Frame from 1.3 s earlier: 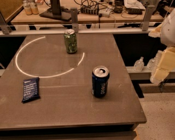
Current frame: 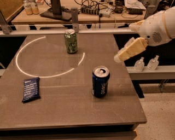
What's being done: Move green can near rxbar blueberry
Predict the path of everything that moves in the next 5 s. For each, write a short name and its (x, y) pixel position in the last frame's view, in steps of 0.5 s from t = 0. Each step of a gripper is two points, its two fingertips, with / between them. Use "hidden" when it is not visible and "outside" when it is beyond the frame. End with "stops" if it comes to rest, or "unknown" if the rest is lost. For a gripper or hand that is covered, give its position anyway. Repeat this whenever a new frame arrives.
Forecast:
robot gripper: (116, 60)/(130, 26) (113, 55)/(128, 23) (106, 51)/(123, 22) (97, 48)/(115, 24) (88, 49)/(103, 27) (79, 49)/(93, 28) (72, 49)/(84, 29) (68, 47)/(76, 33) (67, 43)/(71, 33) (67, 44)/(71, 34) (66, 45)/(70, 34)

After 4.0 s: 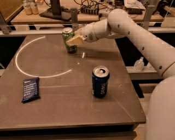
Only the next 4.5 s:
green can: (69, 40) (68, 41) (67, 42) (64, 45) (57, 55) (49, 65) (44, 75) (43, 77) stops
robot gripper: (67, 43)/(71, 33) (67, 44)/(71, 34) (66, 45)/(70, 34) (64, 49)/(67, 37) (57, 59)/(59, 46) (50, 69)/(52, 55) (45, 79)/(46, 64) (46, 84)/(46, 66) (52, 88)/(48, 63) (67, 77)/(65, 48)

